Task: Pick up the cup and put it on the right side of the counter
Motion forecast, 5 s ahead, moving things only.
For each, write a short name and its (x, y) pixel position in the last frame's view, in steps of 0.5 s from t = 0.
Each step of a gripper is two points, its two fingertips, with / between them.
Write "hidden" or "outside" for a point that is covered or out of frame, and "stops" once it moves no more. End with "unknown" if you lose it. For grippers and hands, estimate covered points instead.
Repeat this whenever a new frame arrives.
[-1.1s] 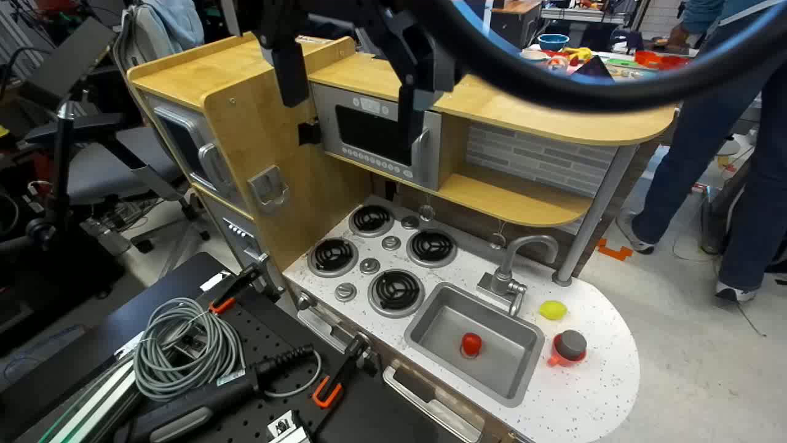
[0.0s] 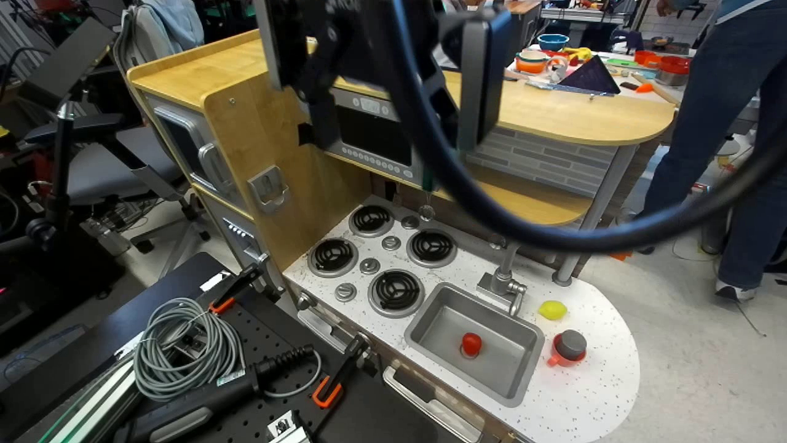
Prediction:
red cup with gray top: (567, 348) hidden hidden hidden hidden hidden hidden (567, 348) (567, 343) (580, 351) (583, 381)
gripper: (433, 183)/(335, 147) (534, 357)/(453, 302) outside/(493, 381) outside/(518, 393) (589, 442)/(542, 387) (588, 412)/(547, 368) (580, 394)/(542, 355) (566, 380)/(541, 355) (559, 363)/(553, 357) (576, 368)/(571, 362) (579, 404)/(573, 397)

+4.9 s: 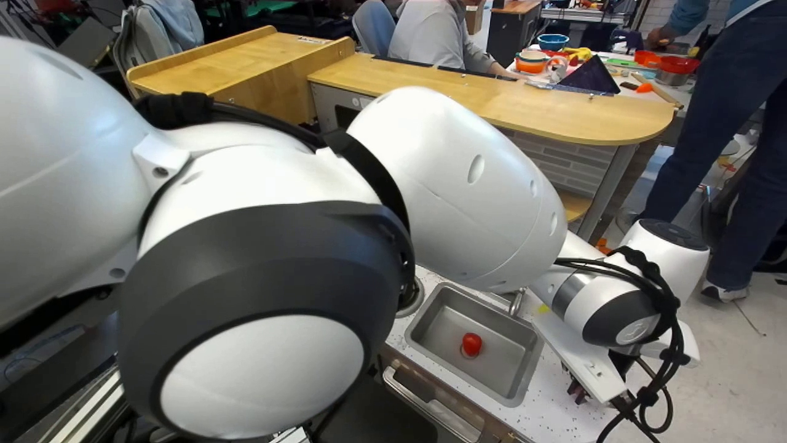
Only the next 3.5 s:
red cup with gray top: (585, 381) (565, 381) (557, 392) stops
gripper: (581, 402)/(575, 395) (557, 399)/(552, 392) (538, 408)/(534, 401) (540, 429)/(526, 408) (562, 423)/(528, 376) (585, 408)/(540, 355) (583, 341)/(522, 302) (526, 273)/(464, 249)

